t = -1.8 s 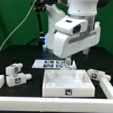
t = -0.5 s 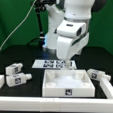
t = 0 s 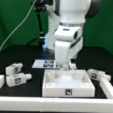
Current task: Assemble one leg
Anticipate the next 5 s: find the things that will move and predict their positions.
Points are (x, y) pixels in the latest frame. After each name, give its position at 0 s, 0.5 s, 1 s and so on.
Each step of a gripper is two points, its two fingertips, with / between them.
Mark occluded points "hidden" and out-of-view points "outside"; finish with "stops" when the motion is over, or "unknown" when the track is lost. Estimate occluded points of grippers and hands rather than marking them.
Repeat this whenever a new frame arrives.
white square tabletop: (68, 83) (67, 83) (67, 83) (67, 83) (67, 83) (62, 82) (63, 84) (71, 86) (77, 87) stops
gripper: (67, 71)/(72, 64) (66, 75)/(71, 69) (69, 75)/(73, 70) (73, 75)/(77, 69) (71, 78)/(75, 73) (72, 76)/(73, 75) (73, 76)/(73, 76) (80, 80)/(80, 80) (84, 80)/(84, 79) (82, 72)/(83, 68) (63, 68)/(73, 65)

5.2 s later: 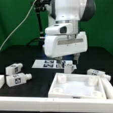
white table leg: (69, 68) (69, 68) (69, 68) (69, 68) (69, 68) (69, 68) (69, 68) (69, 68) (68, 67) (69, 66) (71, 64)
gripper: (63, 68)/(74, 65) (53, 67)/(69, 65) (53, 67)/(69, 67) (55, 66)/(70, 67) (59, 63)/(74, 64) (62, 63)/(76, 66) (59, 66)/(73, 69) (60, 68)/(72, 70) (64, 69)/(70, 70) (66, 63)/(73, 64) (68, 64)/(75, 64)

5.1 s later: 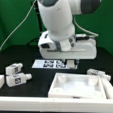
white table leg: (71, 64) (76, 62) (82, 60) (91, 59) (96, 61) (98, 65) (99, 70) (98, 76) (98, 79) (98, 82) (96, 82)
gripper: (68, 64)/(75, 64) (75, 56)/(83, 56) (75, 58)/(83, 58) (87, 51)/(97, 50) (89, 53)/(98, 52) (99, 56)/(109, 56) (94, 61)/(104, 61) (94, 69)/(104, 69) (94, 70)/(103, 70) (94, 74)/(103, 74) (88, 74)/(105, 73)

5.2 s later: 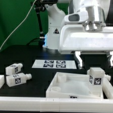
white table leg: (96, 82) (96, 82) (96, 82) (95, 82) (95, 82) (94, 82) (94, 82) (98, 81) (99, 81) stops
gripper: (85, 68)/(107, 68) (89, 68)/(111, 66) (88, 69)/(110, 67) (86, 71)/(108, 69) (85, 74)/(104, 72) (89, 73)/(99, 73) (90, 73)/(100, 74) (96, 72)/(104, 75) (94, 71)/(109, 76) (90, 72)/(112, 75) (89, 73)/(112, 73)

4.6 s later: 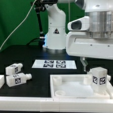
white square tabletop: (76, 88) (76, 88) (76, 88) (78, 88) (80, 88) (81, 88) stops
white table leg: (99, 81) (99, 81) (99, 81) (100, 82) (102, 82) (103, 83) stops
gripper: (90, 72)/(112, 75) (89, 74)/(111, 73) (92, 74)/(108, 72) (95, 74)/(105, 73) (97, 73)/(107, 75) (103, 73)/(110, 76) (96, 72)/outside (91, 76)/outside (94, 77)/outside (95, 77)/outside (99, 77)/(109, 76)

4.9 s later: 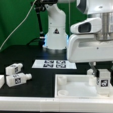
gripper: (99, 77)/(110, 76) (98, 76)/(109, 77) (100, 75)/(108, 78) (97, 74)/(111, 79) (95, 74)/outside (95, 76)/outside (99, 76)/(112, 76) (101, 76)/(111, 76) (101, 76)/(111, 77) (102, 76)/(110, 79) (97, 73)/outside

